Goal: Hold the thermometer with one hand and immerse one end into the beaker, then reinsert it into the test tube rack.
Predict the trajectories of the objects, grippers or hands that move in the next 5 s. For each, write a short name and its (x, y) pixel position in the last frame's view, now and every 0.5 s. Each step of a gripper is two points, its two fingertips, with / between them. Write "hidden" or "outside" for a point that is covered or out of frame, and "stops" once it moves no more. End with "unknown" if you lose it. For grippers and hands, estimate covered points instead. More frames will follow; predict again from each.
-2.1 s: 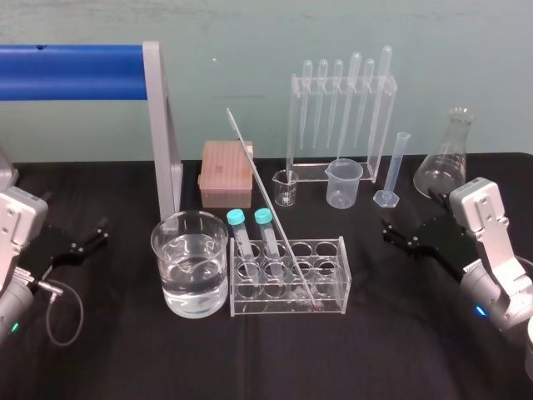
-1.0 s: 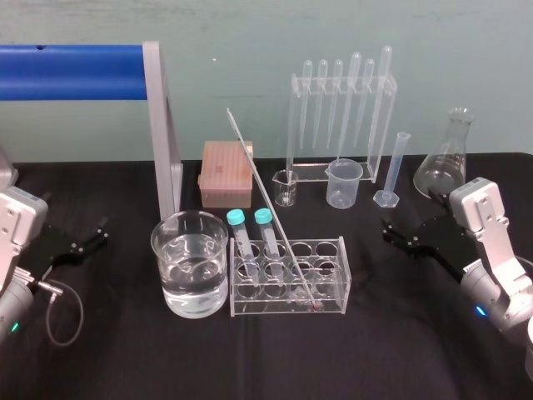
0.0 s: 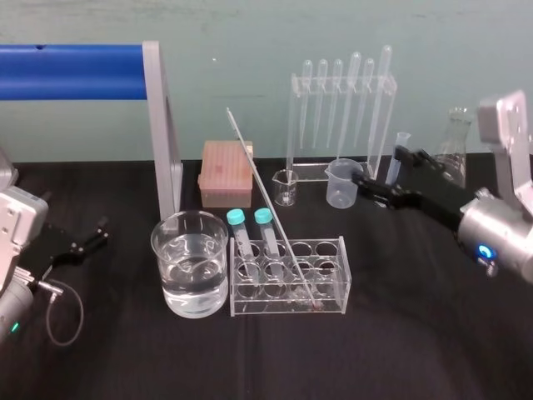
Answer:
glass thermometer: (272, 209) (272, 209) (272, 209) (272, 209) (272, 209) (273, 208) (270, 201) (275, 174) (252, 153) (221, 134) (190, 115)
robot's right gripper: (351, 169)/(391, 149) (269, 176)/(300, 151) (228, 175)/(258, 151) (224, 175)/(254, 149) (229, 170)/(248, 154) (240, 164)/(245, 160) (240, 159)/(242, 157) (250, 133)/(253, 131) (268, 30)/(271, 27) outside (162, 33)/(165, 30)

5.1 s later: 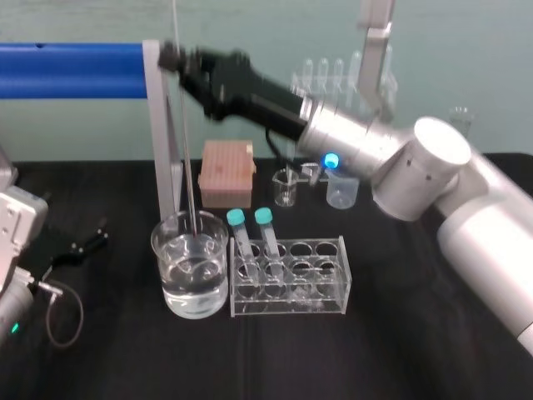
glass thermometer: (184, 112) (177, 153) (175, 179) (177, 192) (177, 198) (178, 198) (178, 200) stops
robot's right gripper: (160, 56)/(162, 54) (151, 106)/(153, 103) (151, 134)/(153, 131) (150, 147)/(152, 144) (150, 152)/(152, 149) (150, 153)/(152, 150) (150, 156)/(152, 153) (150, 158)/(151, 155) stops

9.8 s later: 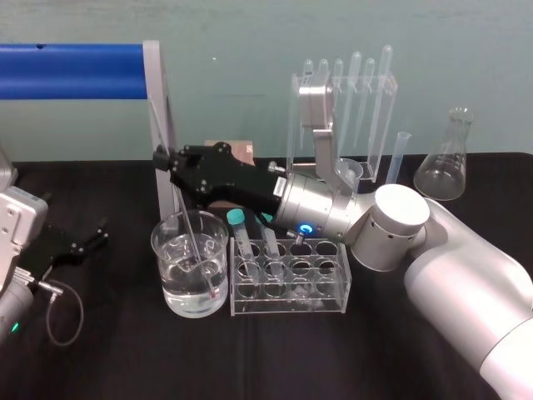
glass thermometer: (182, 199) (232, 107) (287, 76) (307, 137) (307, 164) (293, 181) (291, 194) (288, 207) (267, 213) stops
robot's right gripper: (153, 153)/(155, 150) (169, 38)/(172, 35) (284, 20)/(287, 17) (295, 102)/(298, 99) (296, 112)/(299, 109) (274, 139)/(277, 136) (264, 163)/(267, 160) (262, 164)/(265, 162) (255, 168)/(267, 155) (263, 164)/(293, 138) (362, 191)/(406, 179)

